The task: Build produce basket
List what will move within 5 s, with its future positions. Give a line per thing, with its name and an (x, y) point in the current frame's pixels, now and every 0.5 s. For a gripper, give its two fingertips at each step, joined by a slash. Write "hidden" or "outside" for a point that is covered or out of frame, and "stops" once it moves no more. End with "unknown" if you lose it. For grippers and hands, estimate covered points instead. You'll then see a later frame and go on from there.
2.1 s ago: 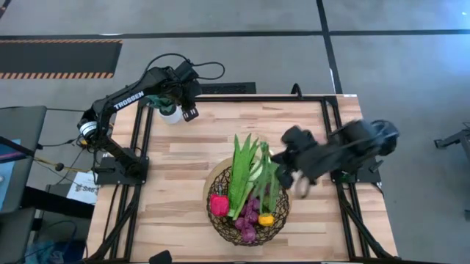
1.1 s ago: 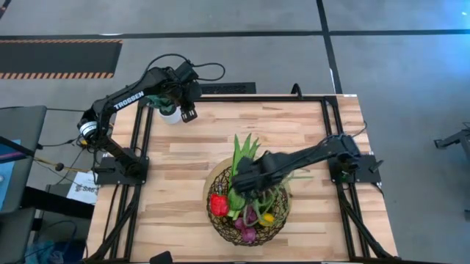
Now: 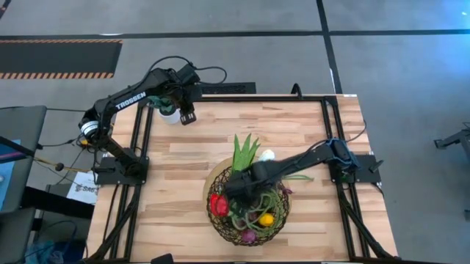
robot's left gripper: (191, 108)/(192, 112) (191, 109)/(192, 113) (191, 109)/(192, 113) (183, 113)/(184, 117) (147, 118)/(147, 119) (120, 136)/(120, 136) (137, 155)/(137, 155) (138, 141)/(138, 141) (143, 146)/(143, 146) (143, 150)/(143, 150) (133, 147)/(133, 147)
robot's right gripper: (245, 202)/(249, 197) (237, 198)/(243, 190) (240, 212)/(246, 204) (242, 165)/(247, 159) (275, 124)/(278, 120) (298, 90)/(298, 90) (327, 89)/(327, 89) (312, 113)/(312, 113) (314, 110)/(314, 110) (308, 109)/(308, 109) (306, 103)/(306, 103)

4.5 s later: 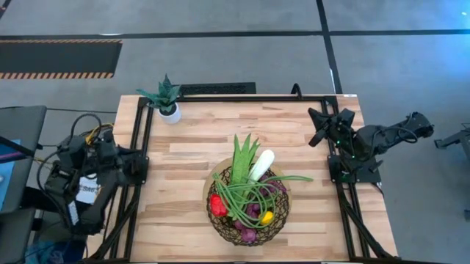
robot's left gripper: (143, 150)/(143, 150) (133, 147)/(133, 147) (145, 128)/(145, 128) (156, 128)/(156, 128) (169, 130)/(169, 130) (177, 135)/(177, 135) (185, 144)/(185, 144) (186, 149)/(186, 149) stops
robot's right gripper: (308, 109)/(308, 109) (306, 103)/(306, 103) (295, 101)/(295, 101) (311, 99)/(311, 99) (324, 108)/(324, 108) (308, 123)/(308, 123) (304, 123)/(304, 123) (301, 132)/(301, 132) (297, 138)/(297, 138) (296, 141)/(296, 141) (296, 142)/(296, 142)

